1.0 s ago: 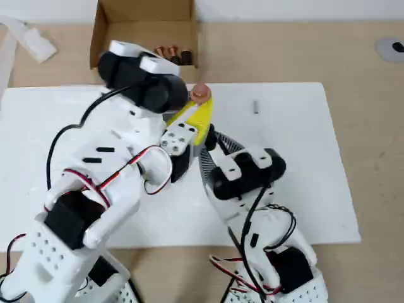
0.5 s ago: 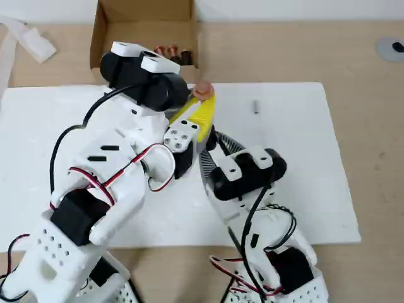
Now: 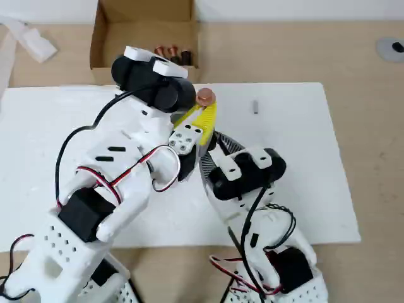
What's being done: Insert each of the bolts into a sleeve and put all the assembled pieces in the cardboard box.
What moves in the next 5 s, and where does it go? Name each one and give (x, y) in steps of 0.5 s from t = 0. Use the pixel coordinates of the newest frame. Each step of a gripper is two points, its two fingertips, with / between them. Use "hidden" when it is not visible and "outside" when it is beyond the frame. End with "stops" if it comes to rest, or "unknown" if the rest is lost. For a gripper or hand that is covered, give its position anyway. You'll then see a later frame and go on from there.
copper bolt: (205, 99) (206, 114) (208, 121) (203, 88) (190, 44) hidden hidden hidden hidden (180, 52) (180, 52)
black sleeve: (210, 138) (210, 138) (211, 135) (203, 100) (189, 56) hidden hidden (167, 51) stops
left gripper: (201, 104)/(215, 103) (198, 115)/(213, 118) (171, 117)/(186, 121) (108, 113)/(119, 113) (71, 124)/(80, 123) (74, 139)/(83, 138) (66, 163)/(73, 162) (68, 179)/(74, 177) (73, 181)/(79, 179) (79, 177)/(85, 175) (83, 173)/(89, 172)
right gripper: (202, 138)/(215, 132) (202, 138)/(216, 132) (204, 135)/(218, 129) (197, 103)/(212, 96) (179, 51)/(192, 44) (169, 22)/(181, 18) (166, 49)/(179, 45) (165, 54)/(181, 49) (177, 65)/(195, 59) (239, 71)/(256, 68) (246, 149)/(265, 144)

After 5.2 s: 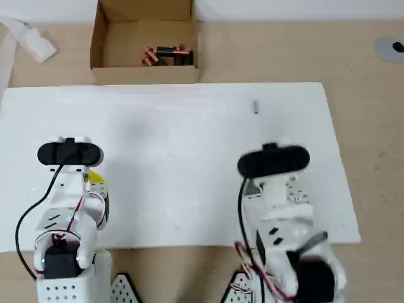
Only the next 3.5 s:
left gripper: (85, 172)/(91, 170) (92, 183)/(97, 182) (93, 187)/(98, 186) stops
right gripper: (249, 180)/(268, 175) (244, 191)/(261, 184) (244, 199)/(258, 194) stops

